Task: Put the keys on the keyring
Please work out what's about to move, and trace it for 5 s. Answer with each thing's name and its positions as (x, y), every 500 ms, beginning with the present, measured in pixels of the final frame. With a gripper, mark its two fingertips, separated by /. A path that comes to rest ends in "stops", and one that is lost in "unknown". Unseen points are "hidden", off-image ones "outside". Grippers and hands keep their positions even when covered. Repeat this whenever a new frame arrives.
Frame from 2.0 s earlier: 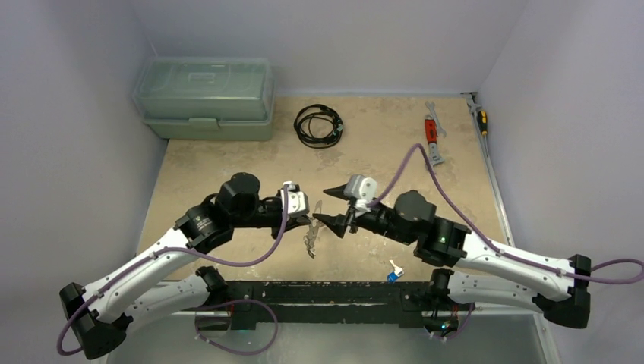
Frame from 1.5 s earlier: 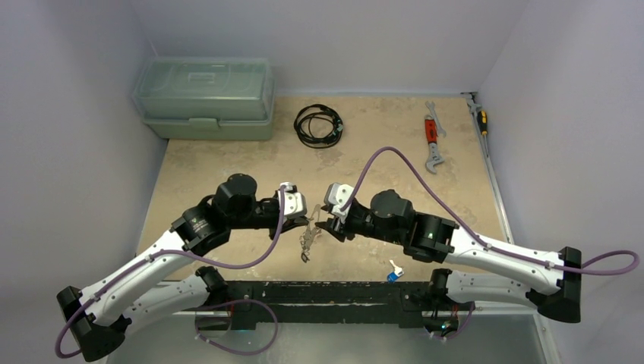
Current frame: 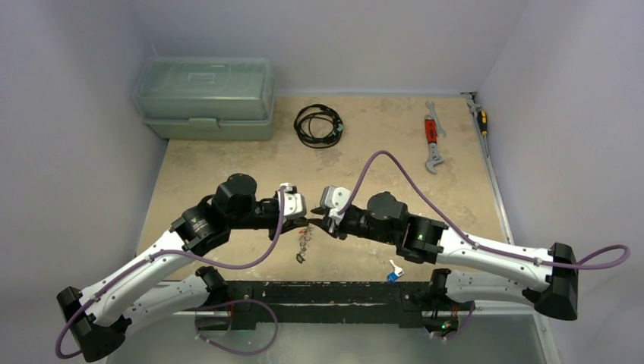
large metal keyring with keys: (306, 233) (310, 234) (314, 234) (319, 233) (319, 235) (312, 241) (311, 244) (314, 243) (310, 239) (305, 236) (314, 237)
robot's left gripper: (308, 221)/(308, 223) (307, 222)/(307, 223) (305, 216)/(307, 226) (299, 208)/(301, 223) (302, 214)/(304, 225) (300, 218)/(301, 229) (309, 228)/(308, 237) (308, 221)/(307, 237) (310, 224)/(309, 234) (308, 226)/(308, 228) (302, 216)/(302, 218)
robot's right gripper: (308, 218)/(310, 211) (306, 218)/(306, 217) (306, 222)/(306, 222) (316, 222)/(316, 222) (319, 218)/(319, 218) (311, 230)/(311, 230) (308, 235)/(308, 235) (310, 235)/(310, 235) (309, 233)/(309, 233) (307, 228)/(307, 228) (313, 225)/(313, 225)

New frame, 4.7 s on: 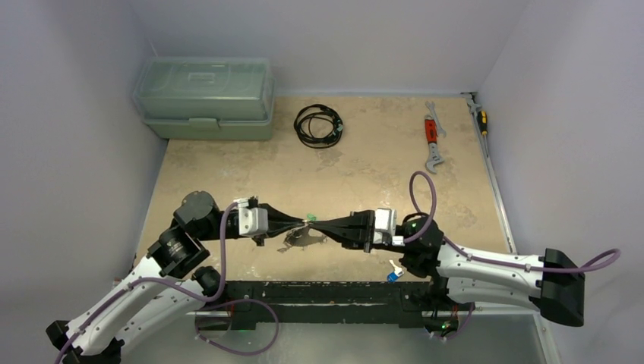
large metal keyring with keys: (302, 234) (320, 238) (311, 238) (311, 241) (316, 246) (316, 248) (318, 248) (312, 244) (310, 243) (307, 242) (303, 241)
green-headed key: (310, 218) (308, 217) (311, 226) (310, 235) (313, 232) hidden hidden (308, 235) (303, 232) (298, 230) hidden
robot's left gripper: (305, 221)/(305, 222) (301, 216)/(301, 218) (301, 209)/(304, 226) (307, 218)/(307, 231) (311, 223)/(309, 238) (311, 227)/(310, 238) (312, 229)/(312, 231) (312, 224)/(312, 226) (304, 217)/(304, 219) stops
robot's right gripper: (309, 224)/(309, 224) (314, 225)/(314, 225) (317, 225)/(317, 225) (313, 232)/(313, 232) (309, 234)/(309, 234) (306, 233)/(306, 233) (308, 230)/(308, 230) (316, 230)/(321, 201) (308, 229)/(314, 191) (306, 230)/(306, 216) (303, 227)/(303, 216)

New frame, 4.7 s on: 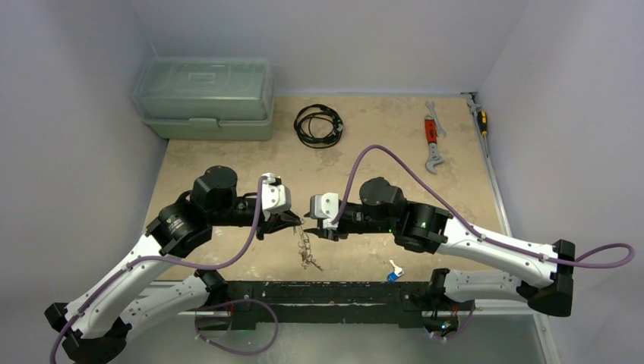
large metal keyring with keys: (305, 242) (302, 240) (300, 237) (304, 230) (307, 227) (308, 226) (308, 226) (306, 229) (309, 224) (300, 232) (304, 230)
green-headed key: (296, 229) hidden hidden (300, 219) (301, 219) (302, 218) (304, 218) (305, 218) (304, 216) (297, 222) (296, 221)
robot's left gripper: (301, 220)/(301, 222) (301, 220)/(301, 221) (301, 219)/(302, 221) (298, 202)/(301, 225) (296, 211)/(299, 226) (300, 215)/(301, 217) (300, 216)/(301, 217) (301, 214)/(301, 216) (304, 216)/(305, 219) (297, 209)/(300, 228) (297, 213)/(298, 224)
robot's right gripper: (304, 229)/(304, 216) (302, 225)/(302, 216) (300, 220)/(300, 220) (304, 222)/(304, 222) (304, 218)/(304, 218) (305, 218)/(305, 218) (306, 218)/(306, 218) (306, 216)/(306, 216) (305, 217)/(305, 217) stops

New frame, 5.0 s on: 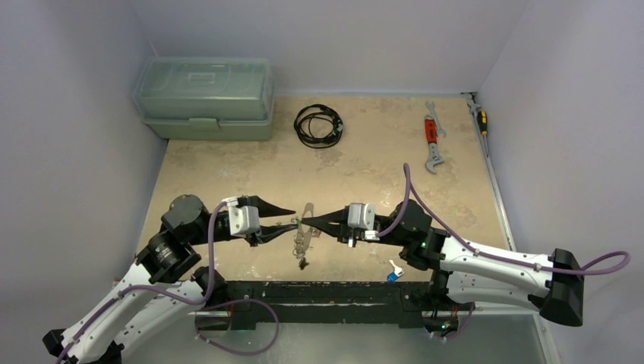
large metal keyring with keys: (304, 230) (301, 233) (299, 233) (301, 231) (302, 230) (302, 232) (302, 232) (303, 232) (304, 227) (306, 219) (309, 218)
green-headed key: (296, 221) (298, 222) (298, 221) hidden hidden hidden hidden hidden hidden (301, 206) (304, 208)
robot's right gripper: (302, 221)/(302, 221) (301, 222)/(301, 222) (298, 224)/(301, 202) (299, 214)/(302, 197) (300, 217)/(301, 206) (297, 215)/(298, 207) (298, 214)/(299, 206) (299, 212)/(299, 212) (303, 213)/(303, 213) (306, 204)/(306, 204) (307, 206)/(307, 206)

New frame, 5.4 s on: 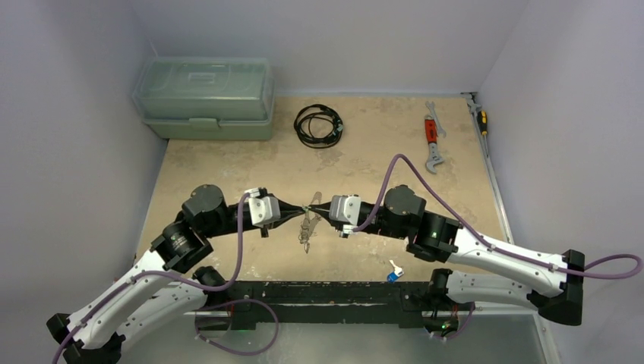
large metal keyring with keys: (311, 218) (313, 226) (311, 232) (313, 240) (314, 247) (311, 243) (310, 239) (312, 240) (315, 242) (309, 236) (305, 226)
green-headed key: (306, 210) (311, 218) (307, 223) (302, 226) (294, 231) (295, 226) (298, 225) (299, 228) (301, 229) (303, 223) hidden
robot's left gripper: (304, 209)/(304, 210) (309, 216)/(309, 218) (310, 213)/(312, 229) (299, 211)/(302, 230) (301, 216)/(302, 234) (301, 224)/(301, 226) (296, 211)/(299, 226) (300, 218)/(301, 233) (305, 221)/(305, 231) (304, 223)/(304, 225) (299, 213)/(300, 215)
robot's right gripper: (308, 207)/(308, 207) (312, 214)/(312, 214) (309, 222)/(309, 222) (303, 228)/(303, 228) (295, 232)/(295, 232) (293, 225)/(293, 225) (302, 226)/(302, 226) (303, 227)/(303, 227) (304, 229)/(304, 229) (303, 227)/(303, 227) (305, 221)/(312, 189)

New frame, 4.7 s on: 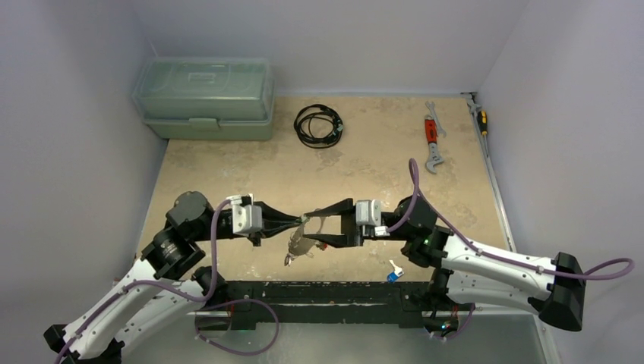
large metal keyring with keys: (305, 234) (305, 221) (308, 236) (307, 240) (305, 245) (306, 248) (307, 248) (306, 241) (310, 235) (317, 232) (321, 226)
green-headed key: (304, 219) hidden hidden hidden hidden hidden hidden (302, 237) (304, 230) (310, 227) (318, 221)
robot's left gripper: (302, 219)/(302, 221) (300, 213)/(301, 214) (303, 227)/(303, 228) (303, 236)/(303, 238) (303, 238)/(303, 240) (303, 238)/(302, 240) (303, 236)/(302, 237) (301, 229)/(301, 231) (301, 224)/(301, 226) (308, 217)/(308, 218) (311, 208)/(312, 209)
robot's right gripper: (303, 235)/(304, 215) (308, 211)/(313, 183) (312, 226)/(310, 203) (307, 234)/(304, 220) (305, 236)/(302, 225) (303, 235)/(302, 233) (302, 235)/(302, 235) (305, 226)/(305, 226) (308, 218)/(308, 218) (315, 212)/(315, 212) (318, 205)/(318, 204)

